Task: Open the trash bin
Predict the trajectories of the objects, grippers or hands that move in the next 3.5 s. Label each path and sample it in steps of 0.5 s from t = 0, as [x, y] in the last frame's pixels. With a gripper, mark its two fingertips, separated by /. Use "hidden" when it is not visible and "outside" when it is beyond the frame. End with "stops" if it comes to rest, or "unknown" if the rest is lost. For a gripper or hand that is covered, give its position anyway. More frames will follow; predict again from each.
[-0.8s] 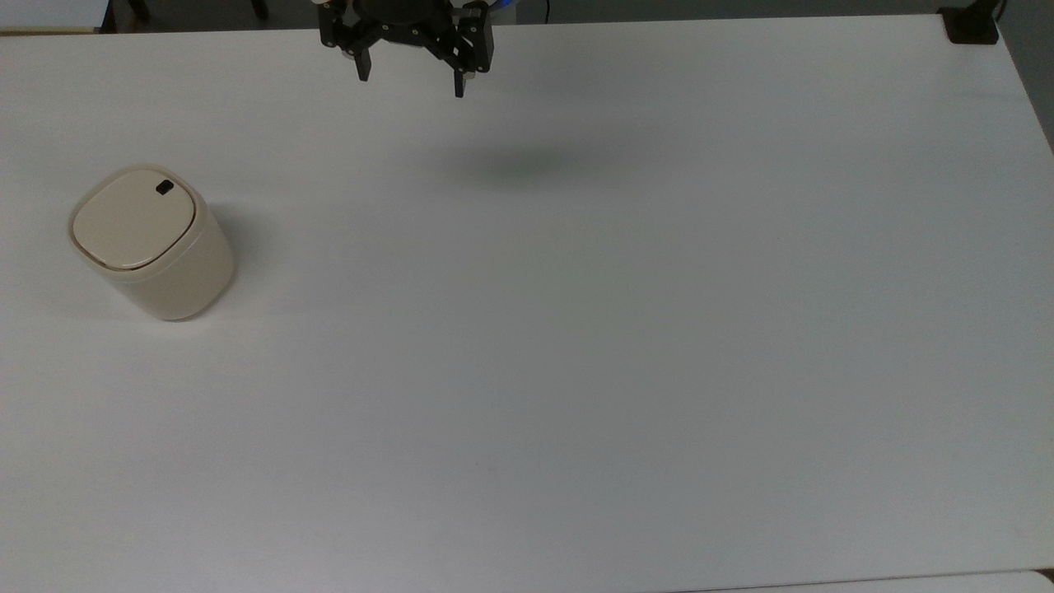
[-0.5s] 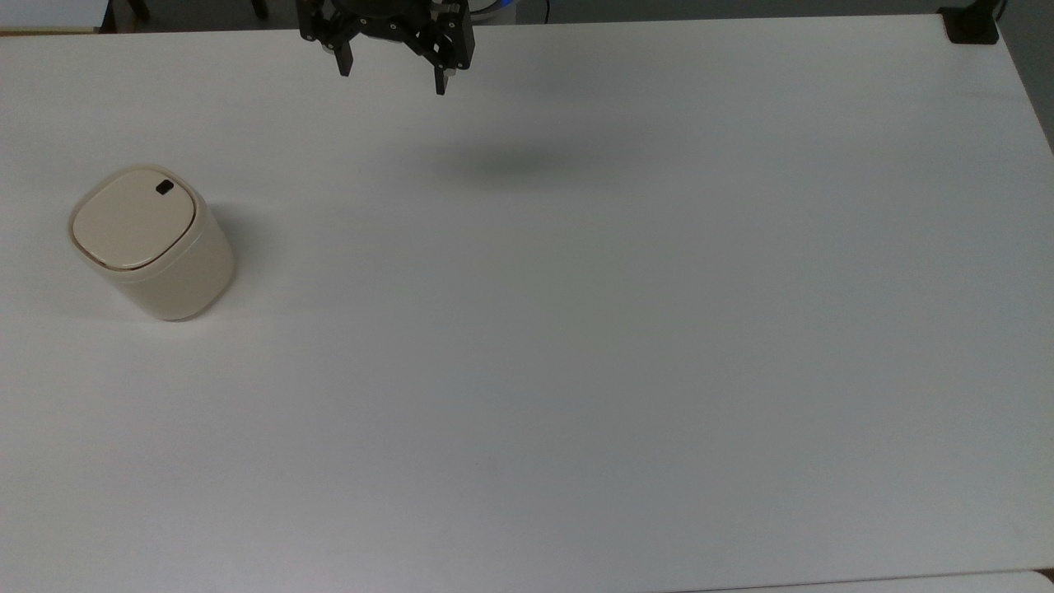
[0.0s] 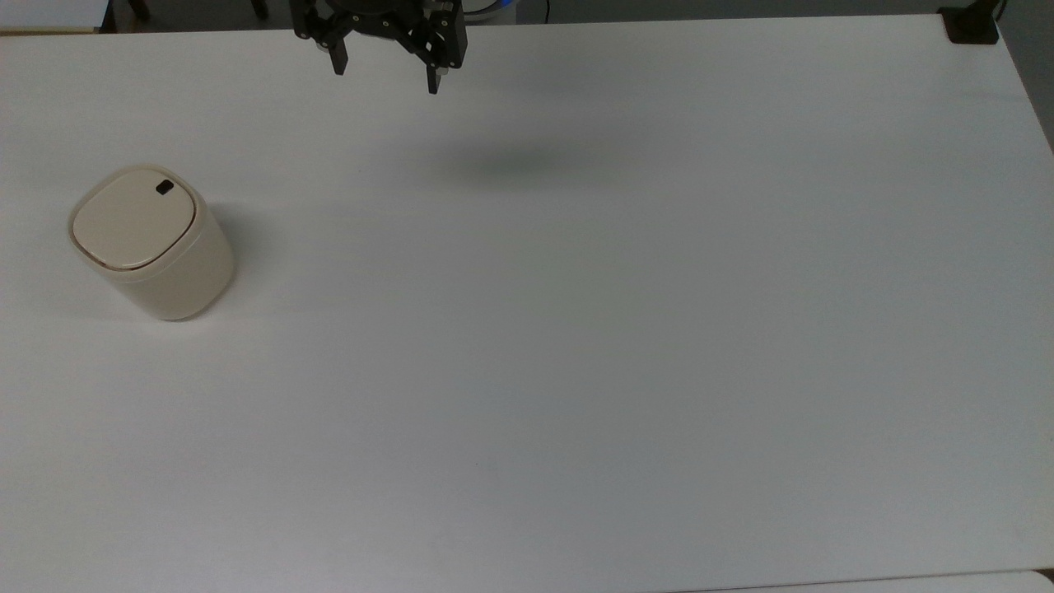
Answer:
cream trash bin lid: [133, 219] [133, 219] [133, 219] [133, 219] [133, 220] [127, 217] [94, 216] [77, 217]
gripper: [346, 69]/[431, 88] [300, 69]/[318, 75] [171, 131]/[178, 135] [160, 191]/[165, 195] [167, 200]/[171, 203] [166, 200]/[170, 203] [215, 157]/[232, 166] [330, 83]/[417, 90]

